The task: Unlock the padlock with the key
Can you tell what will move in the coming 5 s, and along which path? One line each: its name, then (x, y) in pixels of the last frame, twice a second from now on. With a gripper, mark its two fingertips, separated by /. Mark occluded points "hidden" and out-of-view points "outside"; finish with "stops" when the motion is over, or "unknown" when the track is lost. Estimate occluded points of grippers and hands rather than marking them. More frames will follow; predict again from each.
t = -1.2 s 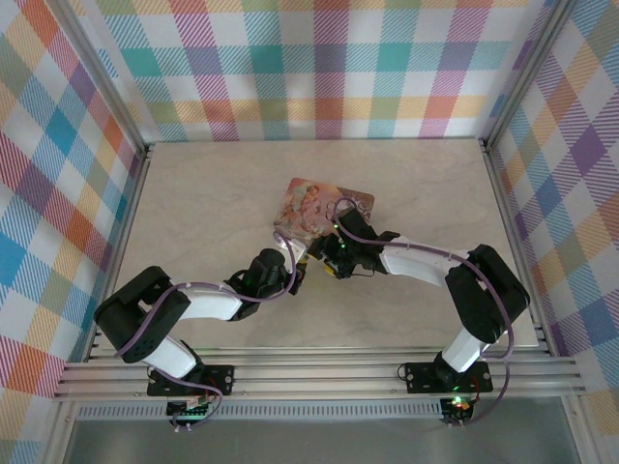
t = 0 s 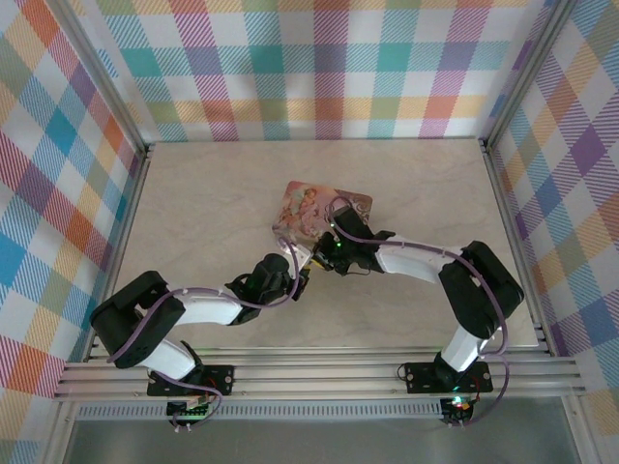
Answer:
pink illustrated tin box: (321, 218) (334, 221) (344, 228) (344, 225) (342, 218) (342, 215) (342, 211) (342, 208) stops
small silver keys on a ring: hidden (328, 271) (340, 275) (341, 269) (338, 264) hidden hidden (339, 247) (342, 243) (351, 238) (357, 230)
robot's left gripper: (307, 266)/(307, 266) (303, 259)/(313, 267) (290, 262)/(301, 269) (283, 262)/(295, 269) (278, 264)/(290, 271) (275, 264)/(287, 271) (270, 264)/(283, 271) (268, 265)/(282, 272) (264, 266)/(278, 273) (258, 267)/(273, 275) (235, 244)/(269, 255)
robot's right gripper: (313, 258)/(313, 259) (334, 264)/(334, 264) (348, 269)/(348, 269) (349, 260)/(349, 261) (346, 258)/(346, 259) (350, 251)/(350, 251) (348, 239)/(348, 239) (348, 241)/(348, 241) (354, 237)/(354, 237) (356, 237)/(356, 237) (367, 225)/(367, 225)

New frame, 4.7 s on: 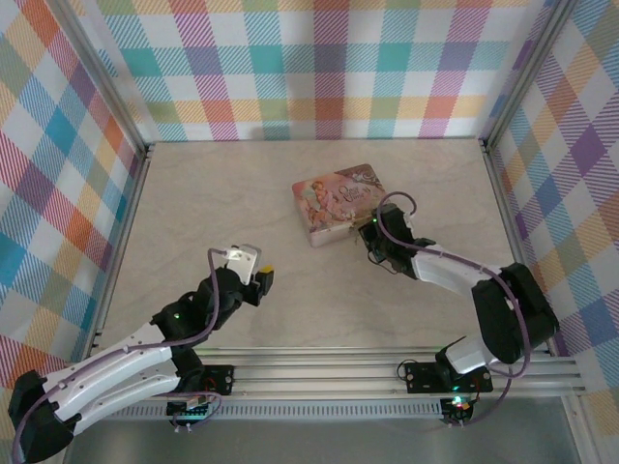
small silver keys on a ring: (357, 237) (331, 231) (269, 241) (237, 254) (237, 256) hidden (237, 256) stops
robot's left gripper: (252, 260)/(269, 267) (222, 241)/(261, 248) (203, 268)/(241, 265) (193, 289)/(230, 279) (192, 283)/(229, 275) (201, 226)/(239, 229) (193, 234)/(228, 233) (196, 230)/(229, 229) stops
robot's right gripper: (366, 232)/(366, 232) (351, 212)/(352, 212) (269, 232)/(269, 232) (238, 245)/(243, 245) (237, 227)/(262, 220) (343, 214)/(379, 207) (426, 231)/(461, 237) (421, 224)/(454, 230) (415, 224)/(447, 227) stops

